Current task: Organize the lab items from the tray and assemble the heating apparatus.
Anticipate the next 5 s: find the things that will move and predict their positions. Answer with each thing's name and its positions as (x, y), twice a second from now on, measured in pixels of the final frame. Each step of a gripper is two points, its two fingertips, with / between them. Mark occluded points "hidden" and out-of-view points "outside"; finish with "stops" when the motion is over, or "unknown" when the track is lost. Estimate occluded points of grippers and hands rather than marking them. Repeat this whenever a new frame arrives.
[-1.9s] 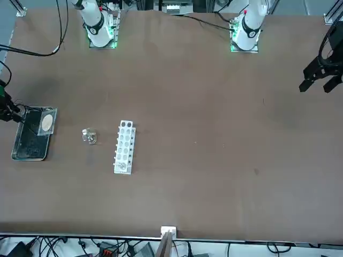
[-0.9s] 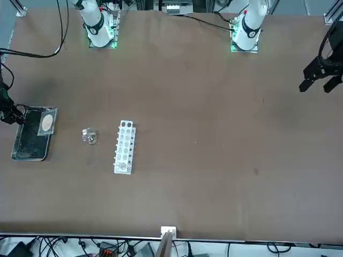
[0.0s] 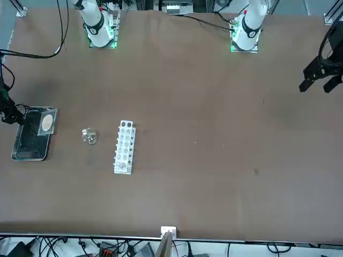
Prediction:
black metal tripod stand: (26, 117) (26, 117) (26, 117) (25, 117) (24, 117) (20, 119) (13, 120) (32, 118) (55, 120) (70, 122) (76, 125)
left gripper: (23, 124)/(23, 116) (23, 124)/(23, 119) (24, 123)/(24, 120) (23, 124)/(23, 121) (22, 125)/(22, 122) (20, 128)/(20, 125) (12, 130)/(13, 127) (29, 126)/(29, 123) (55, 129)/(56, 126) (71, 132)/(73, 129) (78, 133)/(79, 131)

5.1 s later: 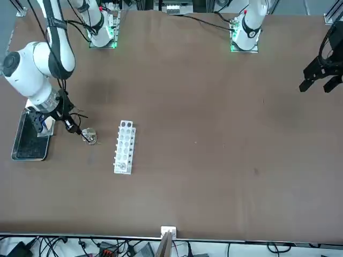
black metal tripod stand: (77, 126) (80, 128) (82, 130) (84, 132) (85, 133) (86, 135) stops
left gripper: (79, 134)/(81, 131) (82, 136)/(84, 133) (85, 138)/(86, 135) (87, 139)/(88, 137) (87, 140)/(89, 138) (88, 141)/(89, 139) (87, 142)/(89, 139) (84, 144)/(88, 142) (73, 140)/(79, 138) (57, 130)/(62, 127) (48, 124)/(52, 118)

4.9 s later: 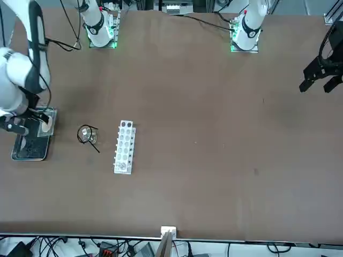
left gripper: (46, 123)/(50, 118) (55, 125)/(58, 119) (55, 124)/(59, 119) (54, 124)/(58, 119) (53, 124)/(57, 119) (52, 123)/(56, 119) (51, 123)/(56, 119) (51, 123)/(56, 119) (51, 123)/(55, 119) stops

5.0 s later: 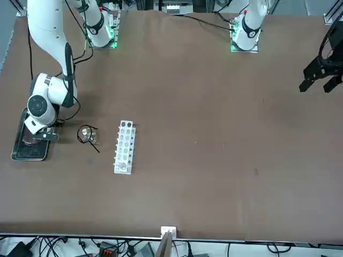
square wire gauze with white centre: (47, 124) (47, 124) (47, 124) (46, 125) hidden hidden hidden hidden hidden (74, 136) (78, 136)
left gripper: (51, 123)/(54, 121) (51, 123)/(53, 122) (51, 123)/(53, 122) (50, 124)/(52, 123) (46, 125)/(48, 124) (33, 125)/(35, 124) (27, 123)/(29, 122) (37, 123)/(38, 123) (56, 128)/(57, 129) (76, 132)/(77, 134) (81, 131)/(82, 133)

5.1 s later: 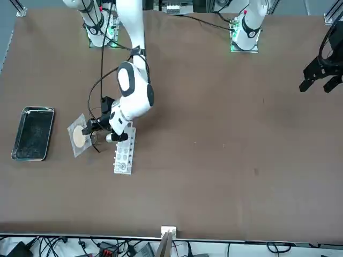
square wire gauze with white centre: (79, 135) (82, 133) stops
left gripper: (83, 131)/(83, 133) (86, 128)/(87, 130) (87, 127)/(88, 129) (87, 126)/(87, 128) (86, 125)/(87, 127) (87, 125)/(88, 127) (87, 125)/(88, 127) (86, 124)/(86, 126) stops

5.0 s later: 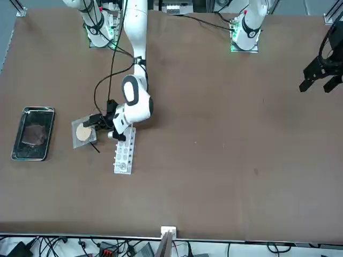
left gripper: (83, 124)/(86, 128) (87, 125)/(91, 130) (88, 122)/(92, 128) (80, 115)/(84, 119) (62, 106)/(66, 113) (42, 108)/(47, 115) (38, 115)/(43, 121) (35, 121)/(38, 127) (31, 127)/(33, 134) (34, 115)/(37, 123) (37, 103)/(41, 112)

